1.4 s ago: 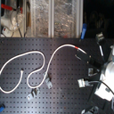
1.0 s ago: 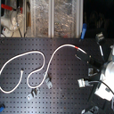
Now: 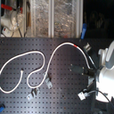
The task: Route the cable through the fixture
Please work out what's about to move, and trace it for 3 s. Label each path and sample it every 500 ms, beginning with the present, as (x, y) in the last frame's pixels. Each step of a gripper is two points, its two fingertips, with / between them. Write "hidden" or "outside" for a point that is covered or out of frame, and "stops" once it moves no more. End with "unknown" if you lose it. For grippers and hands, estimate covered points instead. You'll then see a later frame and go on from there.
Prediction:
robot's right gripper: (92, 41)/(92, 39) (90, 42)/(90, 41) (88, 46)/(88, 45) (87, 46)/(87, 45) (86, 50)/(86, 48) (86, 48)/(86, 47) (82, 47)/(82, 45)

